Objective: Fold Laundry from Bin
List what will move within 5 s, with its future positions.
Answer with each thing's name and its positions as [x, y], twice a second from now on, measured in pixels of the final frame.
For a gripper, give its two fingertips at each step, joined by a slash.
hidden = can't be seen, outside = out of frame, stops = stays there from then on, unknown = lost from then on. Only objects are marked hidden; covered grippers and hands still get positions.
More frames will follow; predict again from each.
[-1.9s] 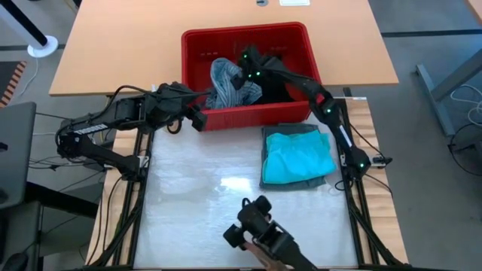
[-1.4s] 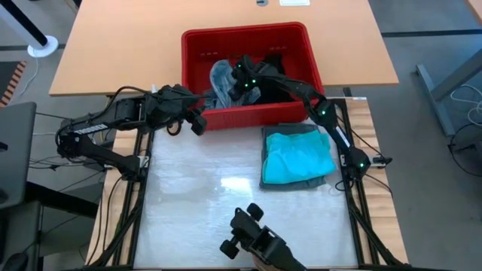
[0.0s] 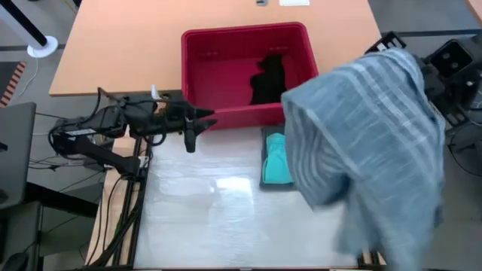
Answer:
blue striped shirt: [369, 147] [320, 164] [271, 181] [222, 199] [224, 204] [226, 209] [227, 214] [224, 215] [224, 215] [226, 215] [222, 220]
robot's left gripper: [214, 112]/[217, 120] [210, 157]/[212, 165] [174, 188]/[175, 197] [179, 199]/[180, 208] [178, 198]/[181, 206] [189, 211]/[191, 219] [212, 199]/[216, 209] [223, 191]/[229, 199] [227, 193]/[232, 200] [228, 211]/[228, 211] [199, 241]/[199, 241]
robot's right gripper: [389, 80]/[387, 78] [289, 160]/[288, 159] [236, 184]/[236, 182] [220, 183]/[220, 182] [225, 207]/[226, 205] [245, 233]/[247, 229] [249, 240]/[251, 236] [247, 236]/[249, 233] [246, 236]/[248, 232] [251, 236]/[253, 232] [264, 222]/[266, 218]

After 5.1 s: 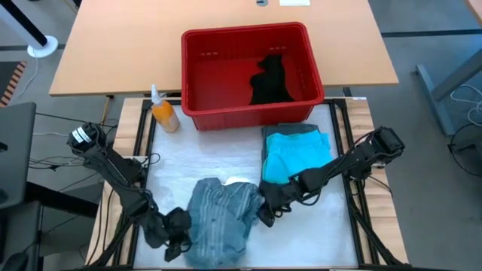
blue striped shirt: [221, 221] [218, 221] [216, 221] [216, 221] [214, 221] [214, 222] [214, 227] [217, 233] stops
robot's left gripper: [191, 244]/[191, 244] [176, 243]/[176, 243] [169, 235]/[170, 243] [188, 190]/[190, 202] [200, 180]/[201, 192] [206, 178]/[208, 189] [210, 190]/[211, 196] [219, 204]/[219, 204] [225, 205]/[225, 205] [217, 200]/[217, 200] [209, 203]/[209, 203]
robot's right gripper: [257, 216]/[259, 211] [232, 179]/[235, 175] [234, 189]/[239, 184] [235, 185]/[240, 182] [240, 199]/[245, 196] [243, 205]/[248, 201] [243, 204]/[249, 200] [253, 215]/[259, 211] [257, 213]/[263, 208] [261, 209]/[261, 209] [248, 211]/[249, 209]

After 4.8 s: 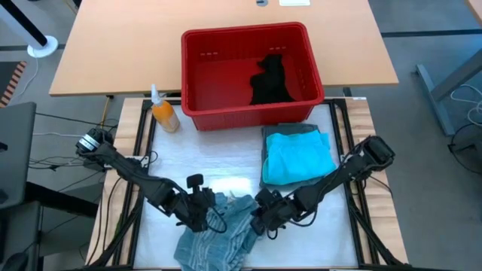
blue striped shirt: [217, 233] [218, 230] [219, 230] [220, 229] [214, 175] [218, 155] [228, 179] [230, 186] [230, 186] [227, 185] [223, 185]
robot's left gripper: [213, 203]/[213, 203] [206, 199]/[206, 199] [205, 197]/[205, 197] [209, 201]/[209, 201] [190, 133]/[190, 133] [183, 133]/[183, 133] [198, 210]/[198, 210] [199, 213]/[199, 213] [198, 209]/[198, 209] [192, 206]/[192, 206] [176, 199]/[177, 203]
robot's right gripper: [252, 213]/[252, 213] [246, 205]/[250, 200] [242, 205]/[248, 196] [237, 206]/[237, 206] [225, 128]/[225, 128] [234, 132]/[234, 131] [249, 225]/[249, 224] [251, 234]/[251, 234] [245, 231]/[245, 231] [235, 228]/[235, 228] [222, 232]/[222, 232]

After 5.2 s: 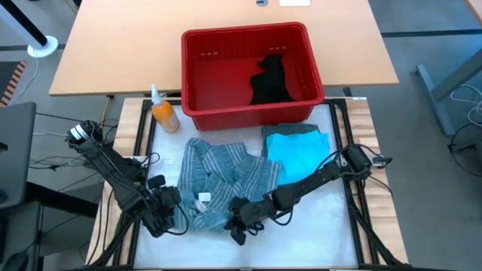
robot's left gripper: [172, 197]/[175, 206] [214, 216]/[213, 230] [224, 217]/[222, 228] [212, 224]/[212, 233] [225, 223]/[222, 232] [235, 223]/[232, 234] [240, 220]/[237, 233] [238, 224]/[235, 236] [236, 222]/[233, 235] [234, 226]/[231, 237] [231, 232]/[230, 232]
robot's right gripper: [225, 228]/[225, 228] [227, 221]/[228, 219] [236, 231]/[239, 220] [242, 233]/[244, 221] [240, 236]/[242, 224] [244, 240]/[246, 227] [243, 237]/[245, 229] [244, 234]/[244, 233] [241, 234]/[242, 234] [243, 230]/[244, 230] [243, 228]/[243, 228]

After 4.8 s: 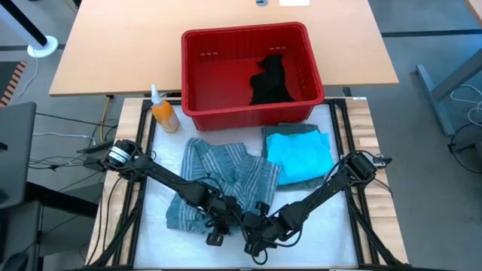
blue striped shirt: [221, 189] [220, 187] [218, 185] [213, 183] [209, 183] [208, 184] [204, 187] [196, 193] stops
robot's left gripper: [231, 230]/[230, 234] [232, 230]/[232, 230] [228, 215]/[228, 215] [211, 194]/[211, 194] [193, 190]/[193, 190] [187, 194]/[187, 194] [180, 210]/[180, 210] [159, 217]/[159, 217] [147, 217]/[147, 217] [153, 213]/[153, 213] [158, 209]/[158, 209]
robot's right gripper: [243, 228]/[243, 228] [243, 231]/[244, 229] [250, 219]/[251, 215] [259, 207]/[260, 202] [258, 208]/[259, 204] [257, 212]/[258, 207] [251, 226]/[254, 216] [241, 213]/[244, 202] [229, 179]/[231, 168] [243, 166]/[239, 158] [242, 165]/[238, 157]

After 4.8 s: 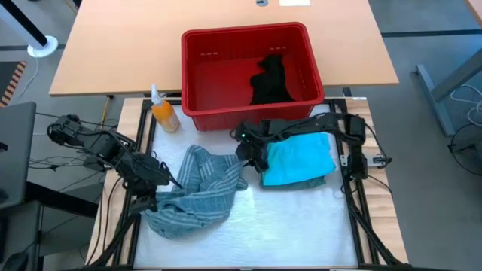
blue striped shirt: [196, 193] [200, 196] [203, 199] [207, 202] [213, 192] stops
robot's left gripper: [156, 211]/[156, 211] [161, 209]/[161, 209] [137, 160]/[137, 160] [132, 166]/[132, 166] [154, 141]/[154, 141] [156, 144]/[156, 144] [158, 150]/[158, 150] stops
robot's right gripper: [244, 167]/[239, 159] [240, 166]/[238, 164] [263, 184]/[263, 184] [286, 216]/[286, 216] [252, 161]/[252, 160] [252, 153]/[254, 149] [269, 194]/[272, 187] [256, 203]/[261, 196] [257, 198]/[262, 195] [263, 195]/[263, 195] [262, 189]/[264, 188]

